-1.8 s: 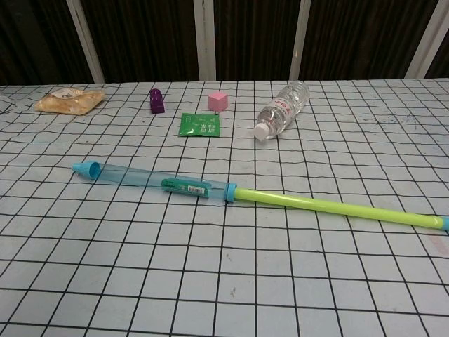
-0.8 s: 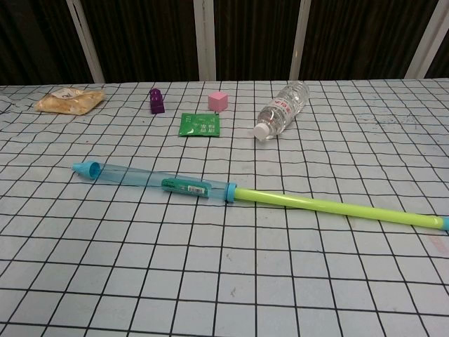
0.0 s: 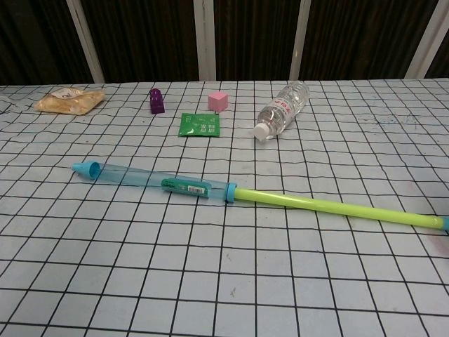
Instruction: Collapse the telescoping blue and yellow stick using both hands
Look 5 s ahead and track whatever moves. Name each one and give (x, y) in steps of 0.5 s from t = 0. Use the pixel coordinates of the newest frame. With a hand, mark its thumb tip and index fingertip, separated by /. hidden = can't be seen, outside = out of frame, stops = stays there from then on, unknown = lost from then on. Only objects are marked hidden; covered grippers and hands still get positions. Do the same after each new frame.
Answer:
blue and yellow telescoping stick: (267, 197) (267, 197) (267, 197) (267, 197) (267, 197) (266, 196) (265, 190) (266, 186) (268, 188) stops
left robot hand: outside outside outside outside outside outside outside (0, 140)/(37, 93) (48, 147)/(77, 103) (99, 162)/(114, 128) (106, 167)/(114, 138)
right robot hand: outside (435, 214)/(426, 185) (438, 222)/(429, 194) (440, 227)/(436, 204) (439, 233)/(437, 212) (437, 228)/(436, 213) (435, 220)/(434, 207) (436, 216)/(435, 204) (439, 220)/(437, 209) stops

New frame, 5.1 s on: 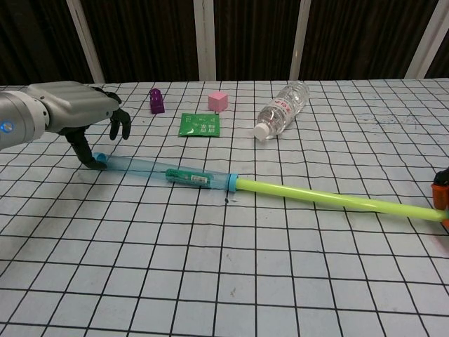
blue and yellow telescoping stick: (272, 189) (273, 189) (271, 189) (266, 186) (257, 180) (253, 178) (251, 181) (242, 184) (232, 186) (225, 189) (223, 192)
left robot hand: (106, 167)/(113, 139) (114, 174)/(114, 153) (116, 177)/(110, 161) (113, 174)/(103, 160) (103, 169)/(93, 154) (107, 170)/(98, 155) (118, 182)/(106, 165) (121, 186)/(109, 169) (122, 189)/(112, 169) (124, 190)/(113, 170) (122, 191)/(123, 164)
right robot hand: (441, 221)/(440, 209) (443, 222)/(441, 210) (443, 222)/(441, 210) (441, 220)/(439, 208) (429, 211)/(427, 198) (417, 204)/(414, 191) (401, 201)/(397, 186) (372, 201)/(369, 186) (346, 202)/(343, 187) (330, 206)/(327, 190) (330, 202)/(314, 174)

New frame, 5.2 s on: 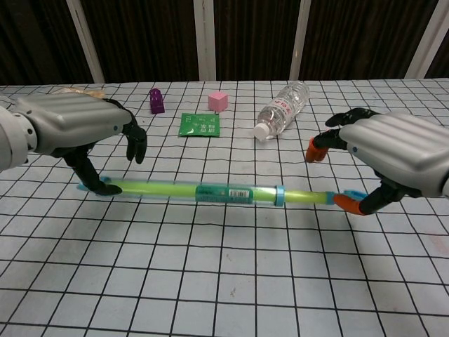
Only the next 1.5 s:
blue and yellow telescoping stick: (224, 194) (234, 224) stops
left robot hand: (121, 190)/(130, 159) (107, 201)/(145, 142) (91, 201)/(136, 122) outside
right robot hand: (334, 199)/(309, 161) (383, 185)/(344, 117) (429, 185)/(389, 106) outside

